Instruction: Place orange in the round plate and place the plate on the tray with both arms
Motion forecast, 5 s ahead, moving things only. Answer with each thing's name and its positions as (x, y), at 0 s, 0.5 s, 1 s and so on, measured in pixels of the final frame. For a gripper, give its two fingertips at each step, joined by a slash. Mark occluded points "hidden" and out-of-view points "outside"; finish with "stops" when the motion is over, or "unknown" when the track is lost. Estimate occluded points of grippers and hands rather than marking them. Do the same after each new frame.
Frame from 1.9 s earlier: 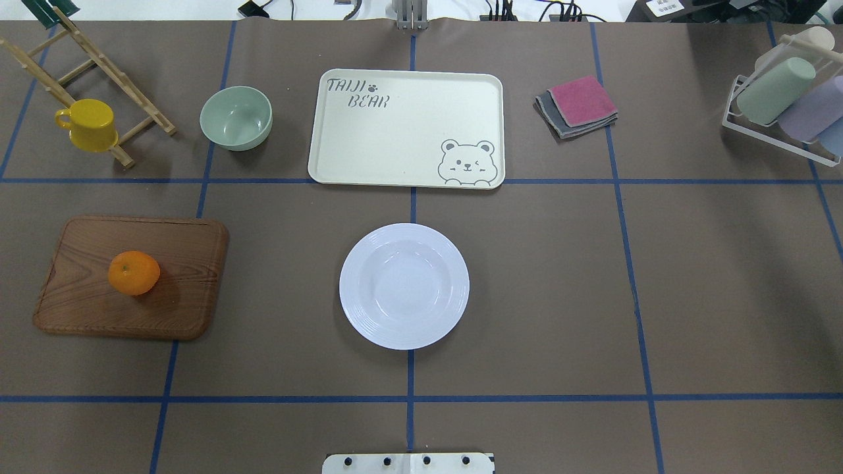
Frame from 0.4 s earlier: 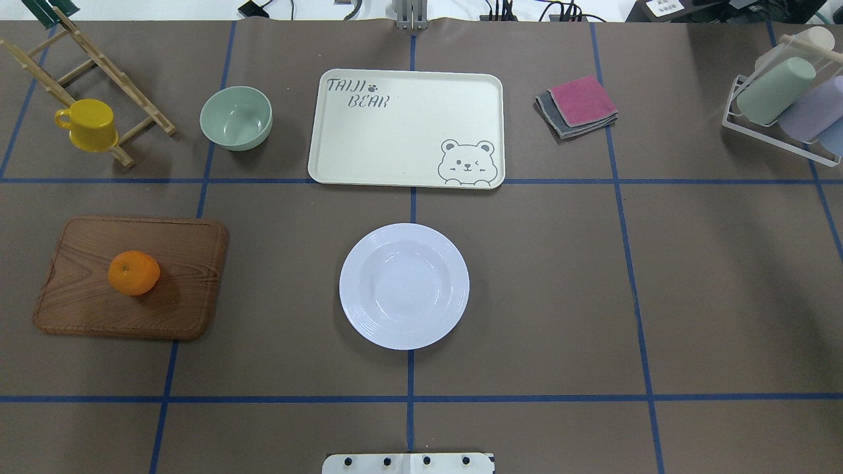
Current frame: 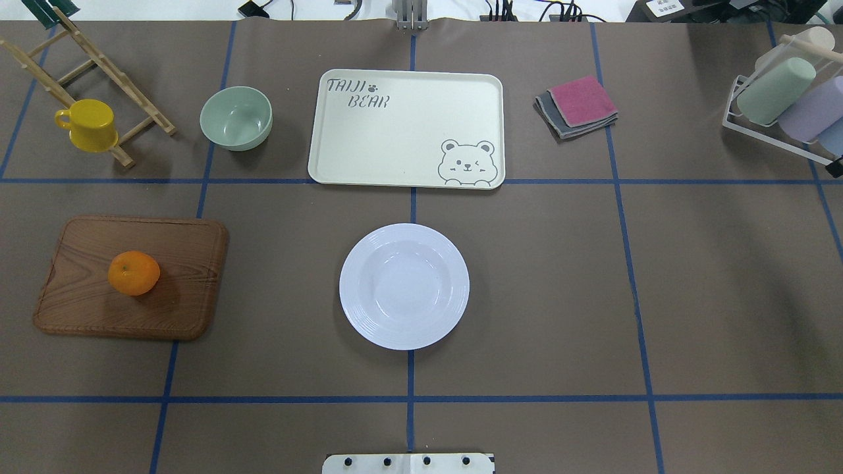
orange: (134, 273) (134, 273) (134, 273) (134, 273) (149, 274) (241, 270) (364, 265) (378, 272) (392, 280) (404, 287) (404, 287)
robot's left gripper: outside (77, 234)/(123, 252) (103, 255)/(148, 274) (113, 256)/(157, 275) (128, 261)/(162, 275) (227, 256)/(266, 263) (341, 257)/(381, 261) (375, 271)/(414, 276) (382, 277)/(422, 284) (360, 262)/(409, 270) (266, 233)/(314, 248)
robot's right gripper: (823, 172)/outside (812, 169)/outside (810, 169)/outside (810, 170)/outside (807, 170)/(841, 145) (802, 172)/(836, 148) (792, 176)/(824, 152) (786, 177)/(819, 152) (785, 178)/(817, 153) (762, 177)/(796, 155) (673, 176)/(714, 168)

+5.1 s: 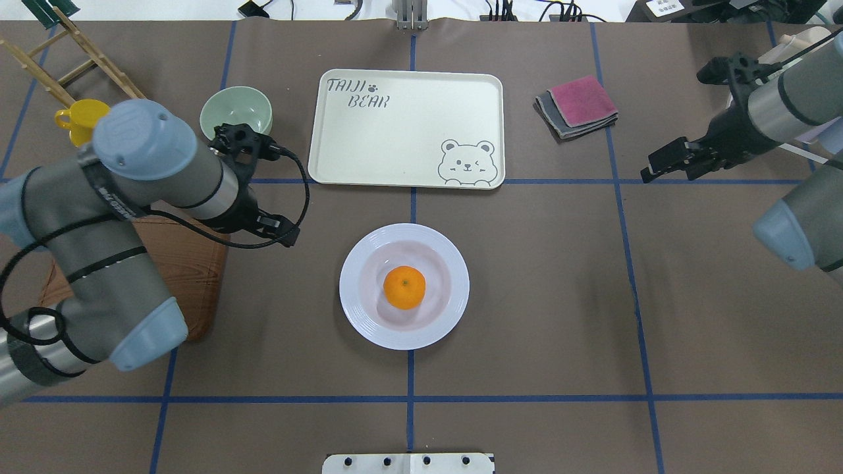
orange: (404, 287) (404, 287) (404, 287) (404, 287) (404, 287) (404, 287) (398, 256) (390, 200) (391, 115) (394, 107) (398, 111)
round white plate: (404, 286) (404, 286) (404, 286) (404, 286) (404, 286) (404, 285) (400, 263) (395, 219) (393, 129) stops
robot's left gripper: (240, 223)/(288, 239) (136, 186)/(179, 208) (45, 150)/(83, 175) (36, 147)/(74, 172) (36, 146)/(74, 171) (36, 146)/(73, 171) (35, 144)/(72, 169) (35, 143)/(73, 168) (29, 147)/(68, 172) (13, 160)/(53, 186) (12, 159)/(52, 185)
robot's right gripper: (644, 178)/(685, 176) (558, 177)/(593, 199) (490, 226)/(510, 257) (478, 280)/(489, 307) (468, 286)/(478, 311) (454, 283)/(464, 305) (451, 283)/(452, 285) (449, 233)/(449, 234) (438, 149)/(438, 150) (429, 135)/(430, 137) (436, 131)/(441, 150)

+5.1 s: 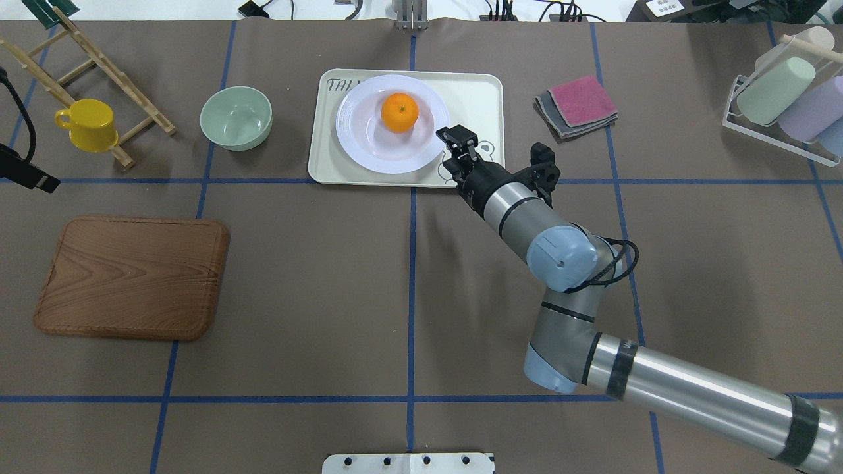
robot's left gripper: (12, 159)/(52, 185) (9, 157)/(49, 184) (6, 156)/(46, 182) (2, 156)/(43, 183) outside/(29, 187) outside/(8, 193) outside outside outside outside outside
robot's right gripper: (445, 136)/(451, 163) (519, 159)/(528, 200) (633, 125)/(656, 157) (757, 110)/(785, 123) (788, 127)/(822, 124) (841, 141)/outside outside outside outside outside outside

